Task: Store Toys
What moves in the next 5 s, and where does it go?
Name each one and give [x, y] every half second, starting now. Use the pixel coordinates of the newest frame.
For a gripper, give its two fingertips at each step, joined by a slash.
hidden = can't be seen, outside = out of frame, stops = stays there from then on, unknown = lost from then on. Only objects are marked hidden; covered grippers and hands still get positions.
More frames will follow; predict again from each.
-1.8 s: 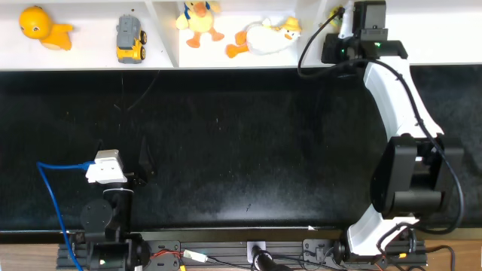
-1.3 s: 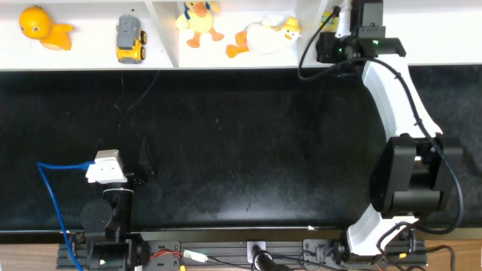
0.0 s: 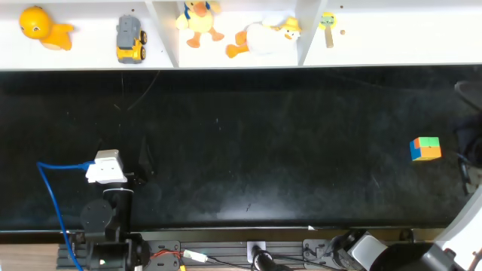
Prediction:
multicolored puzzle cube: [426, 149] [426, 149] [426, 149] [426, 149] [426, 149] [424, 149] [432, 141] [434, 118] [433, 71] [432, 42] [423, 30]
right gripper: [462, 173]/[458, 131] [443, 172]/[435, 132] [435, 163]/[428, 122] [423, 162]/[416, 123] [419, 159]/[414, 129] [419, 157]/[416, 136] [428, 148]/[424, 127] [426, 120]/[433, 109] [420, 67]/[447, 69] [418, 38]/[445, 40] [408, 27]/[436, 28]

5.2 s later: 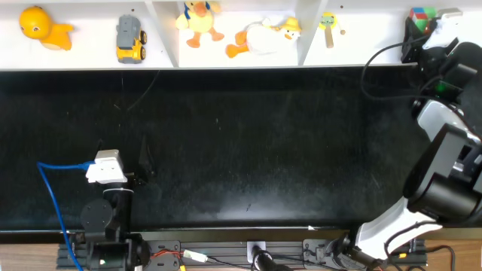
multicolored puzzle cube: [423, 21] [418, 29] [415, 34] stops
right gripper: [408, 18]/[437, 19] [402, 25]/[435, 22] [399, 32]/[438, 23] [393, 49]/[437, 36] [376, 81]/[419, 71] [331, 110]/[379, 105] [331, 111]/[379, 105] [334, 126]/[384, 114] [324, 138]/[381, 119] [324, 136]/[378, 124] [325, 134]/[375, 130]

